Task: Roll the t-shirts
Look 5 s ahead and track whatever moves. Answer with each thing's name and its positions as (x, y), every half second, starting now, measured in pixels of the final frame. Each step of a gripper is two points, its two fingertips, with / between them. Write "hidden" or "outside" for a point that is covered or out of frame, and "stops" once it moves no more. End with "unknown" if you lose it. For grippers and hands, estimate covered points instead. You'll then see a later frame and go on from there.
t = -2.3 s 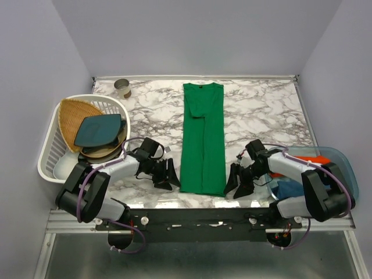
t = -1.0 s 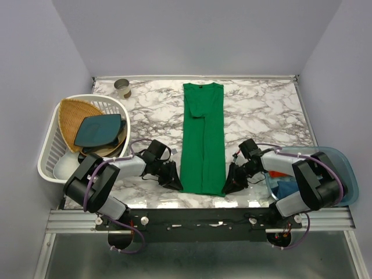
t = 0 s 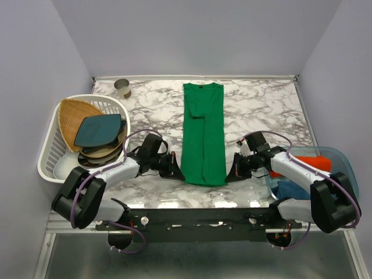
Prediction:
green t-shirt: (203, 136) (203, 129) stops
robot's left gripper: (185, 178)/(185, 178) (183, 165)/(183, 165) (183, 161)/(183, 161) (181, 158)/(181, 158) (174, 154)/(180, 153) (184, 160)/(184, 160) (186, 159)/(186, 159) (184, 158)/(184, 158) (179, 156)/(182, 156) (189, 161)/(190, 180) (187, 165)/(185, 176)
robot's right gripper: (226, 180)/(226, 180) (226, 166)/(226, 166) (225, 164)/(225, 164) (224, 162)/(224, 162) (222, 151)/(229, 152) (216, 161)/(216, 161) (208, 166)/(208, 166) (203, 163)/(203, 163) (207, 138)/(207, 138) (221, 167)/(223, 156) (222, 164)/(225, 152)

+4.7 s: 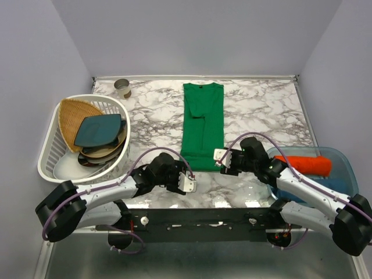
robot's left gripper: (186, 166)/(184, 182) (186, 168)/(184, 174) (188, 169)/(188, 169) (189, 166)/(189, 166) (189, 166)/(189, 166) (186, 167)/(186, 167) (177, 163)/(180, 177) (183, 168)/(184, 182) (187, 172)/(186, 183) (187, 178)/(187, 178) (189, 173)/(189, 173)
robot's right gripper: (222, 167)/(224, 155) (223, 164)/(225, 152) (222, 176)/(222, 164) (217, 180)/(216, 168) (211, 179)/(211, 165) (213, 173)/(213, 171) (212, 168)/(212, 168) (214, 171)/(214, 171) (214, 171)/(214, 171) (214, 172)/(214, 172) (214, 182)/(215, 162)

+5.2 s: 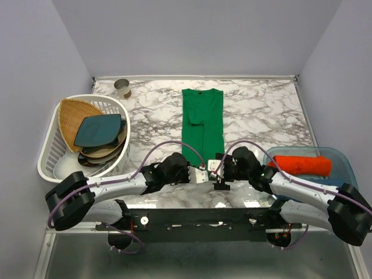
robot's left gripper: (190, 171)/(190, 171) (189, 168)/(189, 169) (185, 168)/(186, 176) (184, 177)/(183, 185) (185, 175)/(185, 175) (190, 160)/(190, 160) (188, 161)/(188, 161) (178, 156)/(181, 169) (187, 169)/(186, 185) (189, 169)/(189, 169) (187, 163)/(187, 163)
robot's right gripper: (212, 183)/(213, 163) (212, 185)/(213, 165) (212, 183)/(213, 163) (213, 180)/(218, 161) (216, 183)/(219, 163) (215, 186)/(215, 166) (210, 180)/(211, 163) (210, 170)/(210, 170) (211, 171)/(211, 171) (213, 173)/(213, 173) (215, 166)/(215, 166)

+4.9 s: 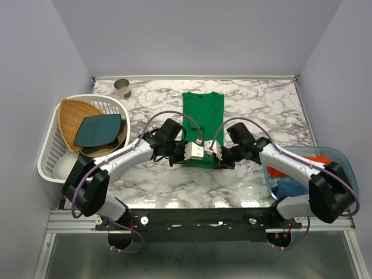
robot's left gripper: (187, 163)/(187, 163) (184, 158)/(184, 158) (183, 156)/(183, 156) (180, 149)/(181, 152) (177, 150)/(177, 161) (193, 152)/(193, 164) (192, 156)/(192, 156) (191, 155)/(191, 155) (193, 153)/(193, 153) (192, 157)/(192, 157) (193, 152)/(193, 152)
robot's right gripper: (215, 167)/(215, 167) (213, 161)/(213, 161) (213, 159)/(213, 159) (215, 157)/(215, 157) (216, 156)/(216, 156) (216, 156)/(216, 156) (216, 156)/(216, 156) (225, 149)/(230, 133) (215, 165)/(215, 146) (210, 166)/(210, 149) (213, 158)/(213, 156)

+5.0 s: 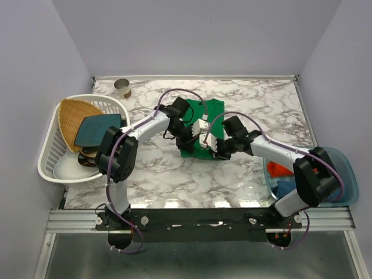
robot's left gripper: (192, 153)/(192, 153) (190, 150)/(190, 150) (189, 151)/(189, 151) (180, 125)/(182, 130) (192, 146)/(193, 163) (195, 148)/(194, 161) (196, 152)/(195, 153) (193, 151)/(193, 151) (198, 150)/(198, 150) stops
robot's right gripper: (213, 158)/(213, 156) (213, 157)/(212, 156) (213, 157)/(213, 156) (216, 155)/(216, 155) (215, 155)/(216, 155) (215, 155)/(216, 154) (215, 155)/(215, 154) (222, 148)/(225, 140) (225, 161)/(227, 143) (215, 158)/(217, 139) (213, 162)/(213, 144)

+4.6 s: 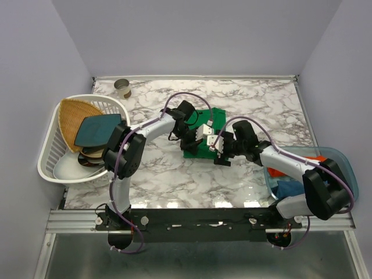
green t-shirt: (205, 134) (204, 137) (204, 140) (206, 142) (209, 142) stops
robot's left gripper: (197, 154)/(197, 154) (196, 153)/(196, 153) (194, 152)/(194, 152) (196, 151)/(196, 151) (195, 146)/(195, 148) (176, 119)/(181, 133) (187, 141)/(188, 159) (199, 149)/(197, 165) (201, 151)/(199, 162) (201, 153)/(201, 153) (199, 156)/(199, 156)
robot's right gripper: (215, 159)/(216, 141) (213, 161)/(214, 143) (213, 155)/(213, 153) (216, 160)/(216, 159) (218, 160)/(218, 159) (219, 161)/(219, 160) (219, 161)/(219, 160) (218, 160)/(219, 160) (218, 160)/(219, 160) (218, 160)/(219, 160) (236, 143)/(242, 132)

